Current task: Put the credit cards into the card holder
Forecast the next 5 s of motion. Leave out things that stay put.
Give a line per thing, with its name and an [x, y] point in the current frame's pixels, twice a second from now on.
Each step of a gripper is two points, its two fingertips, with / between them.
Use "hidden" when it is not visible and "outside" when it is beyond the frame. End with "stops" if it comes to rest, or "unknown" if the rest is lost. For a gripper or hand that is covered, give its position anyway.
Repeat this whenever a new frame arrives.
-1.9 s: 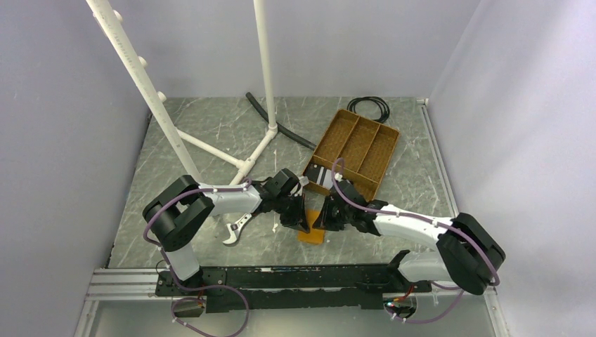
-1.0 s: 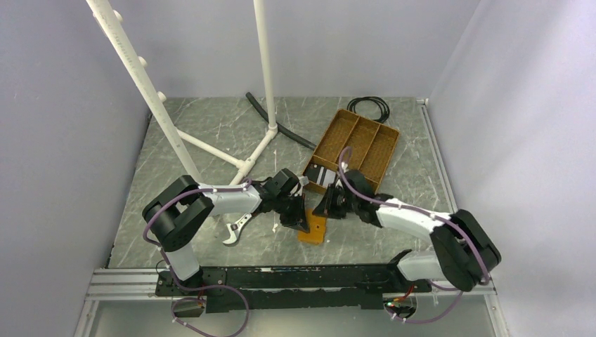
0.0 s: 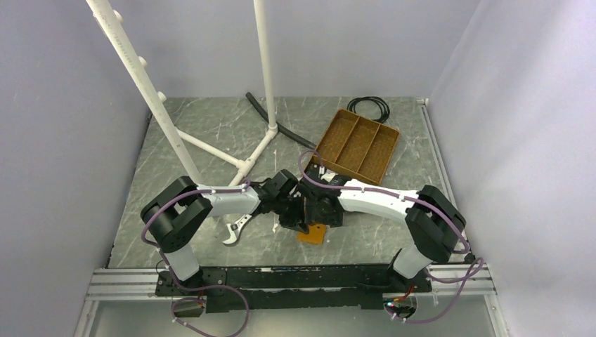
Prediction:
robot's right gripper: [312, 223]/[330, 225] [321, 226]/[329, 227] [326, 228]/[328, 229] [327, 228]/[329, 229] [327, 229]/[328, 229] [326, 223]/[326, 223] [319, 224]/[319, 224] [316, 225]/[317, 225] [311, 226]/[311, 226] stops

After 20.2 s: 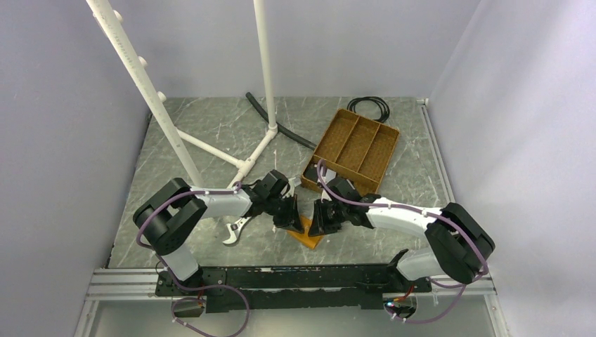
robot's right gripper: [309, 234]/[312, 234] [309, 229]/[318, 228] [312, 222]/[319, 219] [308, 224]/[315, 220] [308, 225]/[313, 221] [308, 223]/[311, 222] stops

